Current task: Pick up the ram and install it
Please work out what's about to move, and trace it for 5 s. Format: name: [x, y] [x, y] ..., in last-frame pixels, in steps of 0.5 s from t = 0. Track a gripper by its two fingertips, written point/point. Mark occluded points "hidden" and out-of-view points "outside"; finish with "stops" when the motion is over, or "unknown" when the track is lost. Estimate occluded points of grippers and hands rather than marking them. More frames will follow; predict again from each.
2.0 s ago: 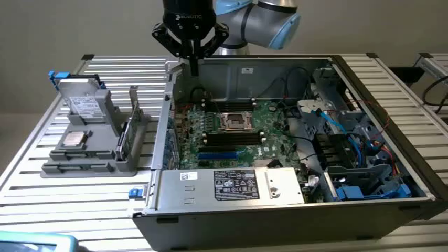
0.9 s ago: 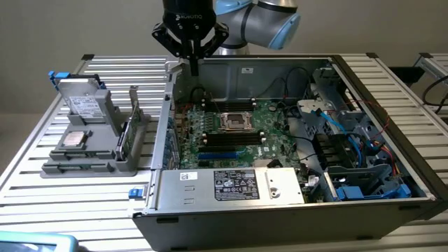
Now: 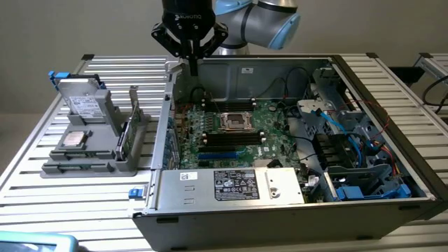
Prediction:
gripper: [195, 73]/[194, 73] [188, 73]/[188, 73] [175, 74]/[174, 74] [161, 74]/[160, 74] [147, 74]/[147, 74] [135, 74]/[134, 74] [122, 75]/[122, 75] [110, 76]/[109, 76] [98, 79]/[97, 79] [86, 81]/[86, 81] [75, 84]/[75, 84]

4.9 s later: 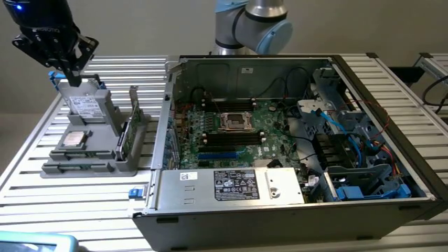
gripper: [77, 84]/[77, 84] [66, 87]/[66, 87] [62, 91]/[61, 91] [60, 97]/[59, 97] [59, 102]/[58, 102] [59, 105]/[59, 105] [56, 109]/[56, 109] [56, 114]/[56, 114] [62, 114]/[62, 114] stops

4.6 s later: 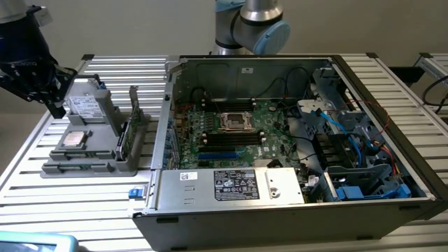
gripper: [60, 116]/[60, 116] [63, 113]/[62, 113] [63, 113]/[62, 113] [63, 114]/[62, 114] [62, 114]/[62, 114] [62, 114]/[62, 114] [63, 114]/[62, 114] [68, 114]/[57, 114] stops

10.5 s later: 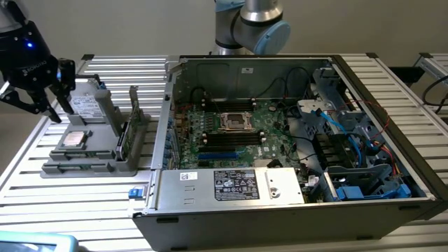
gripper: [69, 113]/[57, 121] [70, 111]/[59, 120] [70, 111]/[60, 120] [69, 111]/[61, 120] [69, 110]/[62, 119] [68, 110]/[62, 119] [65, 111]/[59, 120] [64, 113]/[58, 122] [62, 120]/[56, 129] [61, 125]/[55, 135] [62, 130]/[56, 140]

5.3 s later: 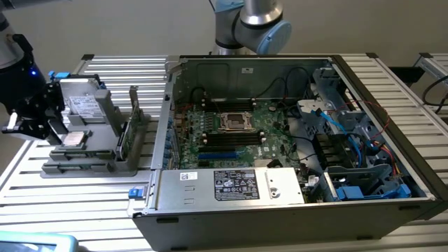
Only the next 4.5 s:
gripper: [63, 133]/[56, 143] [64, 138]/[57, 148] [65, 142]/[58, 152] [66, 147]/[59, 157] [67, 151]/[60, 162] [70, 154]/[63, 164] [73, 156]/[66, 167] [75, 158]/[68, 168] stops

